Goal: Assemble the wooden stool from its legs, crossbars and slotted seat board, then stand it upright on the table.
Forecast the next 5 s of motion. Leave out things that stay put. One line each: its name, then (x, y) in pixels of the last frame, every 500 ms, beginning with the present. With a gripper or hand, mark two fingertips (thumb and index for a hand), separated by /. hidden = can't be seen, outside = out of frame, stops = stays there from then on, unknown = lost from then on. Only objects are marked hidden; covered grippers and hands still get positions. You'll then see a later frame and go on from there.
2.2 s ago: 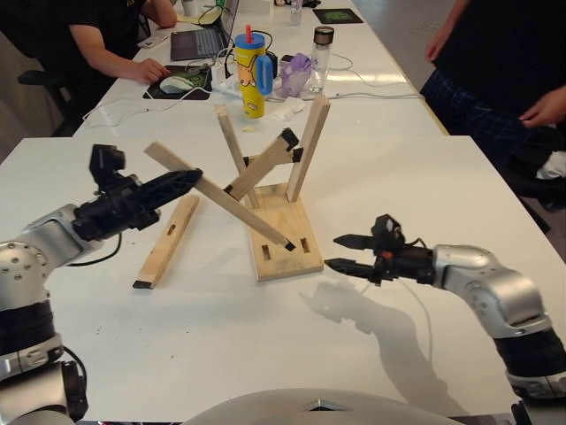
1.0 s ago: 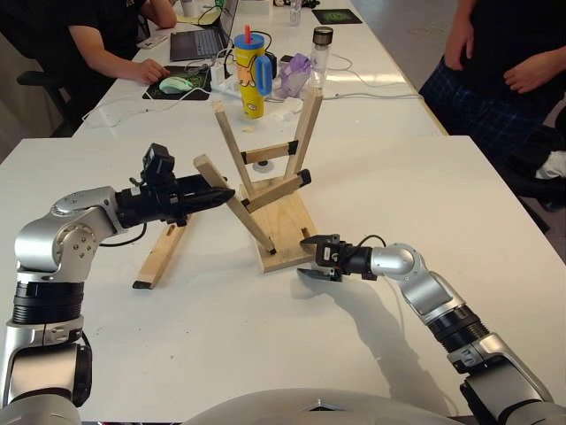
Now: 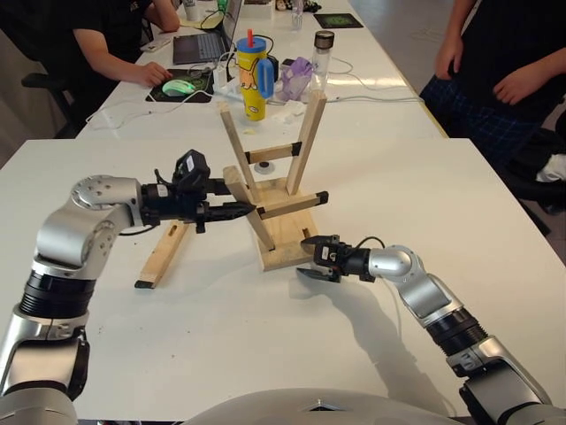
wooden stool seat with two legs and crossbar: (280, 193) (275, 191) (269, 195) (271, 195) (273, 195) (271, 195) stops
wooden leg with attached crossbar: (260, 207) (257, 209) (242, 218) (245, 217) (246, 217) (241, 217) (236, 217) stops
wooden leg with slot: (166, 242) (166, 242) (166, 242) (171, 241) (191, 235) (274, 210) (357, 186) (388, 197) (378, 220) (376, 218) (369, 214)
left gripper: (256, 208)/(245, 188) (225, 245)/(209, 221) (189, 259)/(150, 249) (184, 258)/(154, 251) (193, 254)/(171, 249) (259, 241)/(237, 230) (325, 228)/(303, 211) (348, 241)/(331, 220) (340, 258)/(325, 237) (336, 257)/(322, 236) (308, 270)/(294, 244)
right gripper: (296, 268)/(300, 242) (289, 266)/(295, 240) (269, 270)/(282, 248) (279, 266)/(294, 246) (298, 259)/(310, 242) (350, 241)/(344, 224) (402, 223)/(378, 206) (433, 200)/(409, 195) (419, 186)/(397, 183) (409, 187)/(394, 183) (392, 191)/(386, 183)
standing person's left hand (as seen in image): (456, 72)/(445, 80) (432, 67)/(427, 70) outside outside outside outside outside outside outside outside outside
standing person's right hand (as seen in image): (493, 89)/(497, 97) (543, 117)/(548, 125) outside outside outside outside outside outside outside outside outside

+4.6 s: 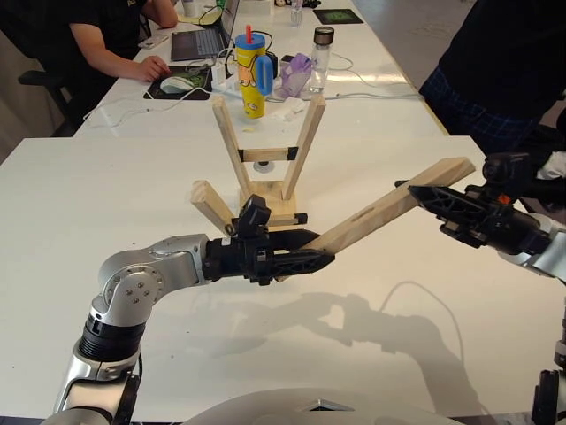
wooden stool seat with two legs and crossbar: (268, 195) (268, 195) (265, 196) (260, 199) (259, 202) (258, 203) (252, 198) (247, 195) (243, 193) (241, 192) (233, 189)
wooden leg with attached crossbar: (233, 216) (232, 217) (224, 218) (213, 219) (214, 220) (214, 219) (207, 214) (201, 210) (196, 207) (192, 206) (181, 203)
wooden leg with slot: (375, 217) (368, 213) (352, 212) (329, 214) (314, 217) (301, 217) (292, 207) (284, 203) (278, 201) (271, 201) (255, 200)
left gripper: (335, 257)/(321, 236) (301, 273)/(287, 246) (273, 285)/(261, 254) (261, 290)/(251, 258) (262, 290)/(252, 259) (262, 288)/(252, 258) (256, 282)/(247, 253) (252, 278)/(243, 250) (248, 275)/(239, 247) (247, 273)/(237, 246) (240, 268)/(230, 242)
right gripper: (408, 188)/(394, 183) (388, 192)/(384, 183) (363, 198)/(365, 184) (337, 207)/(338, 188) (316, 215)/(317, 193) (298, 219)/(298, 195) (288, 207)/(289, 185) (279, 202)/(280, 182) (272, 202)/(273, 182) (264, 204)/(264, 182) (238, 203)/(245, 179)
seated person's left hand (as seen in image): (165, 66)/(171, 72) (166, 67)/(171, 73) (165, 69)/(170, 75) (164, 73)/(170, 78) (166, 79)/(172, 84) (167, 83)/(173, 89) (166, 83)/(172, 89) (165, 83)/(171, 89) (163, 84)/(169, 89) stops

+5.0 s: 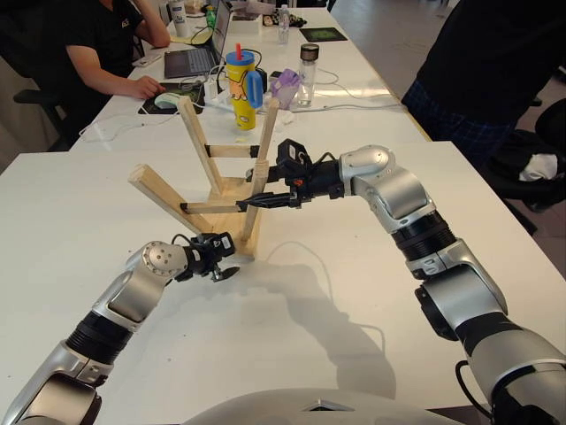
wooden stool seat with two legs and crossbar: (233, 189) (221, 187) (230, 183) (239, 179) (245, 177) (249, 176) (257, 176) (263, 176) (268, 175) (267, 172) (266, 171)
wooden leg with attached crossbar: (181, 203) (167, 197) (182, 196) (196, 194) (205, 193) (210, 192) (216, 189) (222, 187) (231, 187) stops
wooden leg with slot: (255, 200) (239, 197) (256, 193) (272, 188) (284, 184) (288, 184) (293, 184) (298, 185) (304, 185) (309, 180) (309, 179)
left gripper: (240, 268)/(230, 242) (240, 264)/(229, 237) (251, 262)/(238, 238) (262, 259)/(246, 239) (260, 250)/(243, 236) (252, 243)/(233, 235) (255, 242)/(237, 233) (259, 241)/(241, 232) (259, 238)/(243, 229) (227, 227)/(217, 223) (188, 166)/(183, 166)
right gripper: (238, 203)/(245, 179) (221, 199)/(227, 177) (254, 206)/(261, 188) (287, 213)/(296, 199) (324, 200)/(333, 193) (341, 2)/(348, 0) (256, 98)/(261, 97) (277, 97)/(282, 96) (342, 99)/(347, 99) (356, 163)/(361, 163) (368, 141)/(373, 141)
seated person's left hand (as seen in image): (159, 85)/(165, 89) (159, 85)/(165, 89) (162, 79)/(168, 84) (165, 73)/(171, 78) (164, 68)/(170, 73) (170, 68)/(176, 73) (176, 71)/(182, 77) (179, 75)/(185, 80) (180, 75)/(186, 80) (171, 69)/(177, 75) (167, 68)/(174, 73)

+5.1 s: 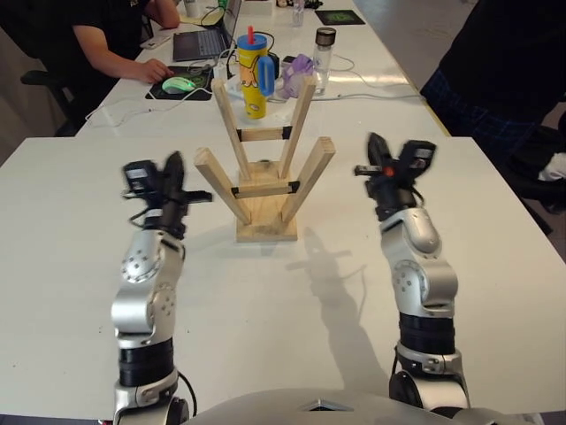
wooden stool seat with two legs and crossbar: (265, 171) (264, 171) (268, 180) (285, 198) (289, 206) (293, 206) (294, 207) (276, 199) (257, 197) (252, 197) (252, 197)
wooden leg with attached crossbar: (233, 185) (233, 184) (210, 186) (232, 205) (234, 215) (239, 216) (238, 210) (236, 166) (224, 151) stops
wooden leg with slot: (309, 179) (306, 179) (280, 199) (343, 211) (357, 220) (359, 219) (359, 214) (327, 171) (307, 162) stops
left gripper: (180, 151)/(175, 151) (197, 171)/(193, 171) (224, 230)/(221, 227) (237, 241)/(233, 238) (216, 240)/(212, 238) (229, 254)/(225, 251) (231, 260)/(229, 256) (252, 216)/(249, 212) (239, 212)/(231, 200) (218, 213)/(208, 198) (230, 259)/(223, 243)
right gripper: (370, 133)/(375, 133) (318, 205)/(324, 204) (278, 188)/(283, 185) (255, 193)/(259, 189) (306, 255)/(310, 253) (344, 257)/(347, 254) (351, 256)/(354, 253) (337, 206)/(340, 203) (362, 197)/(372, 194) (324, 244)/(335, 226) (286, 250)/(303, 221)

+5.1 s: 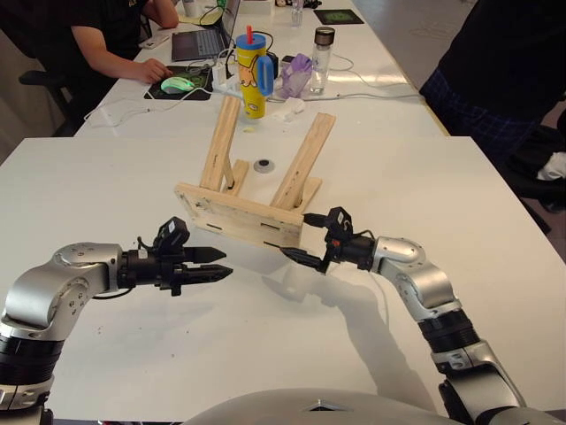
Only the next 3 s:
wooden stool seat with two legs and crossbar: (252, 197) (253, 198) (279, 148) (332, 110) (383, 104) (395, 107) (398, 107)
wooden leg with attached crossbar: (220, 151) (220, 151) (261, 121) (322, 128) (368, 165) (368, 174) (368, 175)
wooden leg with slot: (302, 162) (303, 163) (335, 137) (382, 134) (417, 155) (426, 169) (427, 172)
left gripper: (233, 270)/(227, 255) (240, 281)/(235, 265) (251, 283)/(244, 267) (259, 279)/(252, 265) (264, 277)/(255, 265) (264, 282)/(255, 271) (264, 254)/(258, 246)
right gripper: (279, 249)/(298, 218) (276, 239)/(295, 222) (314, 158)/(325, 159) (377, 102)/(376, 117) (427, 99)/(414, 124) (441, 115)/(408, 146) (345, 200)/(351, 201)
seated person's left hand (as seen in image): (166, 68)/(172, 73) (166, 68)/(172, 73) (168, 68)/(175, 73) (167, 69)/(173, 74) (165, 65)/(171, 69) (179, 40)/(185, 38) (181, 38)/(188, 35)

